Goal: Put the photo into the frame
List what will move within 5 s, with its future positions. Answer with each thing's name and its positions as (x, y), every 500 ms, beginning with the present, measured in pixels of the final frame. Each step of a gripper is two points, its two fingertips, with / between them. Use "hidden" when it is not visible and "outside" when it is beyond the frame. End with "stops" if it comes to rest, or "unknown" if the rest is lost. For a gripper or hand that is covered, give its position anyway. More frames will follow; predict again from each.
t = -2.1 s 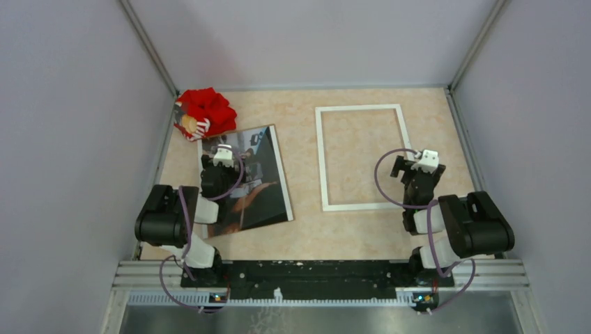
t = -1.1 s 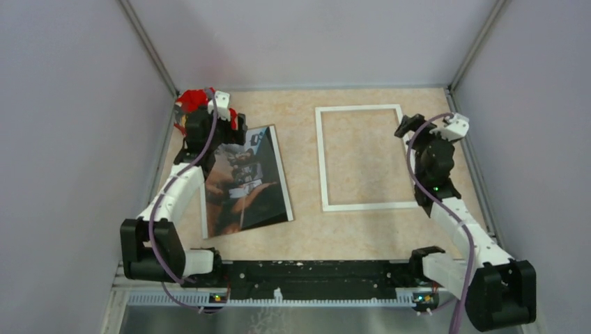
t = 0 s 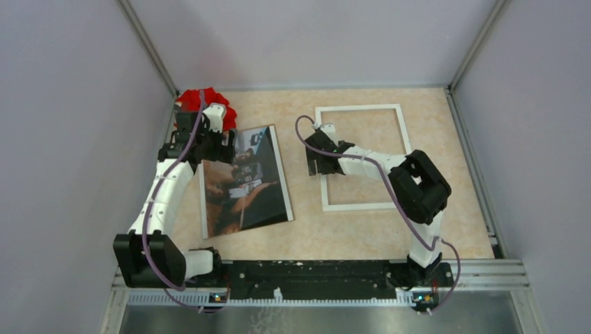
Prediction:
white wooden picture frame: (366, 157) (362, 154) (357, 150) (349, 129) (329, 147) (322, 154) (310, 151) (307, 148) (323, 150) (341, 152) (354, 153)
robot's left gripper: (209, 148)/(233, 153) (206, 148)/(231, 154) (216, 144)/(240, 151) (225, 125)/(246, 143) (269, 121)/(273, 146) (298, 133)/(297, 142) (298, 132)/(297, 135) (305, 123)/(303, 127) (321, 122)/(319, 127) (307, 103)/(308, 126) (274, 97)/(286, 127)
robot's right gripper: (317, 169)/(338, 166) (319, 166)/(326, 165) (313, 154)/(316, 154) (310, 129)/(314, 129) (302, 150)/(305, 150) (301, 157)/(304, 158) (300, 153)/(312, 154) (321, 151)/(344, 142) (329, 153)/(335, 150) (349, 134)/(353, 133) (383, 143)/(386, 144)

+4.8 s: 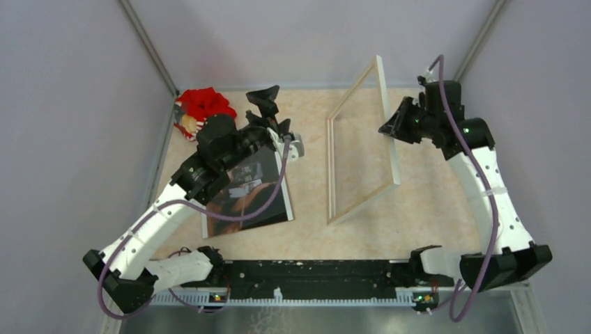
white wooden picture frame: (360, 147) (343, 166) (349, 171) (352, 173) (352, 173) (352, 173) (352, 173) (362, 170) (371, 172) (376, 169) (376, 169)
robot's left gripper: (279, 88)/(289, 118) (272, 121)/(288, 148) (273, 142)/(288, 164) (266, 136)/(282, 156) (256, 131)/(274, 149) (234, 149)/(255, 165) (230, 156)/(251, 172) (225, 155)/(246, 171) (224, 155)/(245, 171) (217, 160)/(238, 175) (178, 172)/(201, 183)
robot's right gripper: (382, 131)/(386, 133) (381, 162)/(385, 164) (394, 177)/(399, 179) (397, 195)/(401, 196) (391, 186)/(418, 193) (321, 142)/(346, 147) (303, 158)/(324, 160) (313, 164)/(319, 163) (324, 174)/(328, 173) (320, 173)/(337, 170) (293, 171)/(311, 169)

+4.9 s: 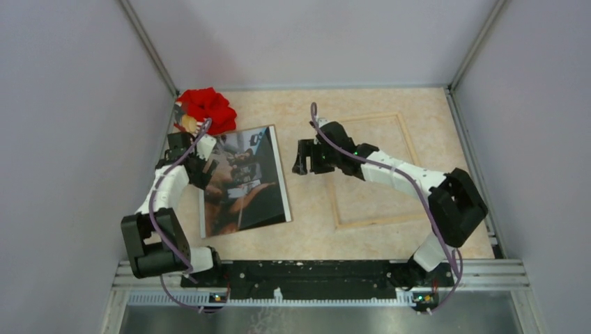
clear plastic sheet: (243, 180) (243, 180) (243, 180) (246, 179) (248, 179) (249, 179) (249, 176) (310, 159) (363, 158) (380, 172) (381, 175)
robot's left gripper: (179, 172)/(202, 183) (163, 177)/(184, 187) (170, 180)/(190, 190) (183, 177)/(203, 186) (184, 177)/(204, 186) (185, 177)/(204, 186) (185, 179)/(206, 189) (190, 131)/(214, 143) (292, 139)/(307, 156) (319, 153)/(333, 170) (315, 156)/(328, 174)
robot's right gripper: (294, 170)/(311, 168) (284, 189)/(298, 189) (282, 195)/(294, 197) (282, 197)/(293, 199) (284, 192)/(292, 193) (287, 193)/(288, 193) (283, 191)/(283, 191) (325, 124)/(325, 124) (403, 134)/(404, 134) (434, 158)/(435, 158) (435, 164)/(435, 164)

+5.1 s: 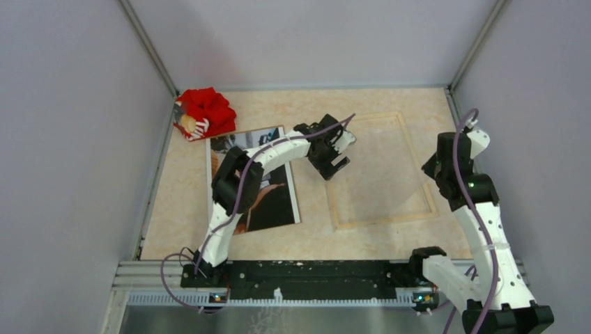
white wooden picture frame: (376, 169) (376, 169) (355, 168) (334, 166) stops
printed photo on backing board: (252, 180) (252, 180) (247, 181) (236, 184) (230, 186) stops
clear plastic sheet: (380, 174) (378, 173) (359, 169) (340, 167) (338, 159) (340, 130) (322, 141) (327, 181) (329, 199) stops
robot's left gripper: (315, 161)/(329, 178) (318, 161)/(333, 176) (297, 158)/(307, 166) (277, 165)/(289, 173) (274, 144)/(292, 159) (247, 110)/(271, 123) (215, 117)/(242, 123) (222, 135)/(246, 143) (227, 154)/(248, 166) (228, 151)/(248, 164) (227, 166)/(244, 182)
robot's right gripper: (434, 164)/(434, 164) (426, 168)/(427, 168) (407, 170)/(408, 170) (387, 172)/(387, 172) (386, 153)/(386, 153) (364, 104)/(364, 104) (349, 108)/(349, 108) (358, 177)/(358, 177) (363, 190)/(376, 202) (355, 199)/(379, 206) (331, 236)/(354, 239)

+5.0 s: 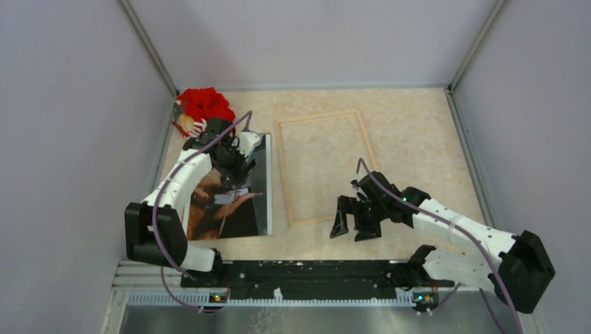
clear plastic sheet: (329, 199) (329, 199) (329, 199) (327, 199) (316, 199) (301, 198) (299, 193) (308, 183) (317, 172) (322, 167) (324, 166)
robot's right gripper: (331, 236)/(354, 239) (344, 228)/(370, 233) (340, 170)/(359, 180) (334, 174)/(347, 185) (323, 185)/(332, 193) (321, 189)/(322, 189) (318, 183)/(318, 183) (333, 144)/(333, 144) (351, 156)/(351, 156) (355, 156)/(355, 156) (358, 154)/(359, 154)

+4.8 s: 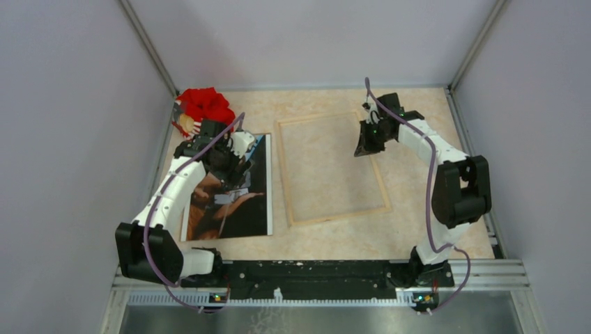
robot's right gripper: (356, 155)/(356, 155) (360, 153)/(360, 153) (350, 146)/(351, 146) (345, 149)/(346, 149) (344, 143)/(344, 143) (341, 140)/(342, 140) (340, 136)/(340, 136) (339, 135)/(339, 135) (340, 136)/(340, 136) (342, 143)/(343, 143) (347, 147)/(347, 147)

